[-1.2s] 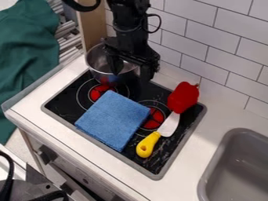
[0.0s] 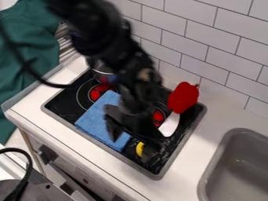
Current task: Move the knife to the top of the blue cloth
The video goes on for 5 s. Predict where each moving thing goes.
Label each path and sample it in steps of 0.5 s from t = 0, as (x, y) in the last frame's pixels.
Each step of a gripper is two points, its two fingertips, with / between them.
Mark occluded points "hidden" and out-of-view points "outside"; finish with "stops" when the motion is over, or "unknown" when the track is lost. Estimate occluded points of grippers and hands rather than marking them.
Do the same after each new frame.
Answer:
yellow-handled toy knife: (159, 133) (159, 133) (159, 133) (161, 135) (164, 136) (159, 132) (153, 123) (142, 116) (123, 112) (119, 113) (119, 116)
black robot gripper: (113, 141)/(145, 162) (124, 140)/(156, 158) (135, 139)/(167, 154) (144, 140)/(172, 152) (150, 142)/(171, 151) (147, 139)/(164, 146) (140, 129)/(157, 136) (129, 123)/(145, 129) (111, 120)/(125, 125) (106, 120)/(122, 127) (105, 118)/(130, 128)

